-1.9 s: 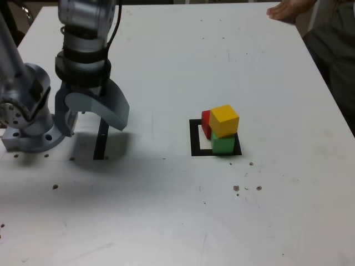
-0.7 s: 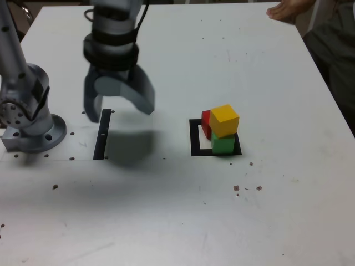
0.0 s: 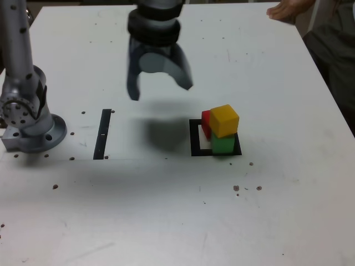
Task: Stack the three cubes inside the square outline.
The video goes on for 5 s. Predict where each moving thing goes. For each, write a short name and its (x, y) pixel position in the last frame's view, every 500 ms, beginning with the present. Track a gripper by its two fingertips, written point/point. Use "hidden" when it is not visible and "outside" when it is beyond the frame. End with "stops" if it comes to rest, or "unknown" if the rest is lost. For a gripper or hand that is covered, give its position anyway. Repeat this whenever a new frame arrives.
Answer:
yellow cube: (224, 121) (224, 121) (224, 121) (224, 121) (224, 121) (222, 120) (220, 120) (219, 111) (218, 103) (217, 104) (217, 107)
gripper: (184, 100)/(138, 93) (210, 91)/(161, 84) (236, 103)/(187, 96) (240, 121)/(197, 114) (234, 131)/(203, 126) (220, 128)/(208, 126) (220, 129)/(208, 127) (220, 117)/(208, 115) (219, 110)/(207, 108) (222, 112)/(206, 109) (246, 118)/(201, 109)

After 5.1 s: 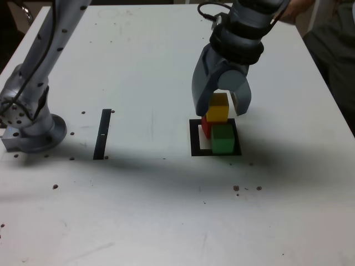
green cube: (222, 139) (222, 139) (222, 139) (222, 139) (222, 139) (222, 139) (222, 139) (221, 142) (219, 140) (217, 110) (217, 84)
gripper: (245, 118)/(201, 109) (241, 106)/(195, 98) (245, 118)/(196, 111) (245, 142)/(199, 133) (244, 156)/(200, 148) (237, 159)/(202, 153) (218, 156)/(206, 154) (222, 157)/(211, 155) (217, 157)/(205, 155) (214, 125)/(201, 123) (219, 99)/(206, 98)

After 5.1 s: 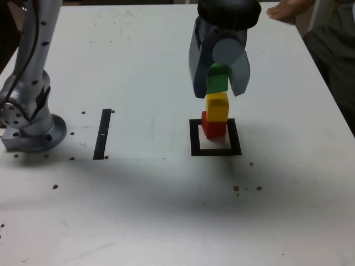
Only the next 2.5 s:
green cube: (217, 78) (219, 83) (222, 88) (224, 91) stops
gripper: (219, 95)/(206, 93) (223, 104)/(210, 102) (251, 109)/(210, 102) (253, 112)/(203, 102) (251, 95)/(200, 88) (215, 77)/(160, 70)

